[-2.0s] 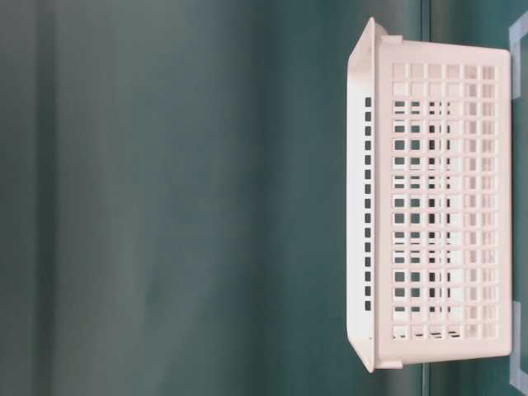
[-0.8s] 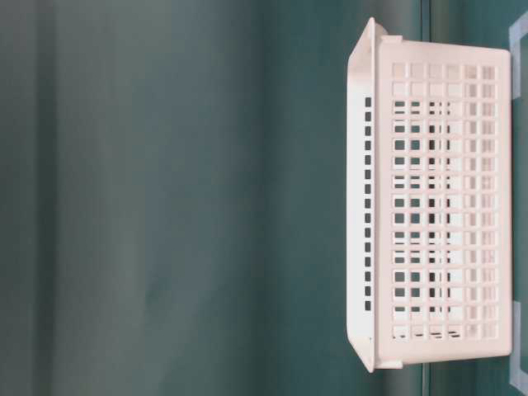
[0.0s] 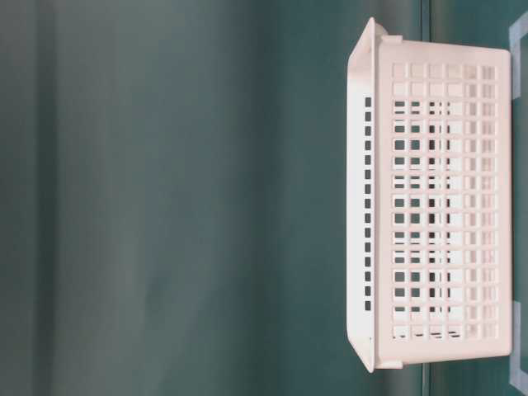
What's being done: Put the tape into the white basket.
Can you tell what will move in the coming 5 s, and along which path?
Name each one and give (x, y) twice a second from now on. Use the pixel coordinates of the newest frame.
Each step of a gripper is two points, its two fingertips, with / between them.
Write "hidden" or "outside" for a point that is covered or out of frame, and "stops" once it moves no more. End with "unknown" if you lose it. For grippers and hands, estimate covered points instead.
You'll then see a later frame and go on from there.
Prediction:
teal tape roll: hidden hidden hidden hidden hidden hidden hidden hidden hidden (488, 185) (431, 190)
robot's right gripper: outside outside/(427, 27) (525, 39)/(483, 70) outside outside outside outside outside outside (483, 190)/(463, 188) (409, 202)/(402, 198)

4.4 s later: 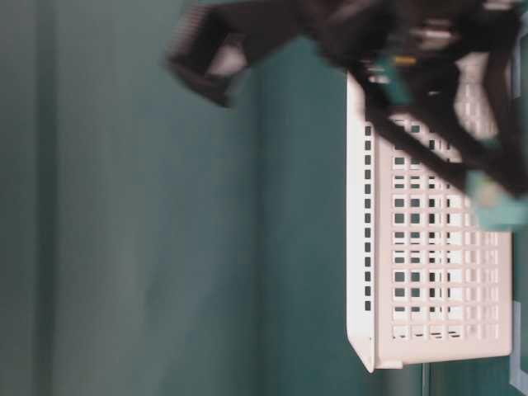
teal tape roll: (497, 185) (441, 189) (384, 193) (345, 194) (328, 187) (324, 175) (328, 173) (339, 173) (399, 169) (458, 166) (483, 165)
robot's right gripper: (517, 193)/(491, 190) (424, 197)/(414, 194) (380, 210)/(377, 205) (342, 212)/(344, 204) (327, 206)/(329, 189) (325, 192)/(327, 171) (327, 191)/(328, 170) (330, 192)/(329, 171) (333, 196)/(331, 168) (332, 197)/(331, 169) (329, 216)/(327, 192)

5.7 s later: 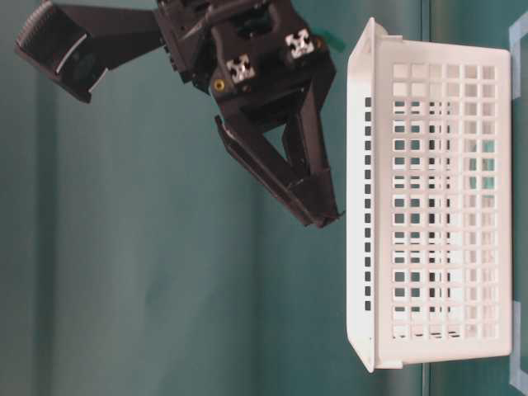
robot's right gripper: (322, 226)/(319, 220) (338, 192)/(332, 206) (328, 196)/(327, 202) (326, 199)/(326, 199) (293, 152)/(293, 152) (252, 44)/(252, 44) outside outside outside outside outside

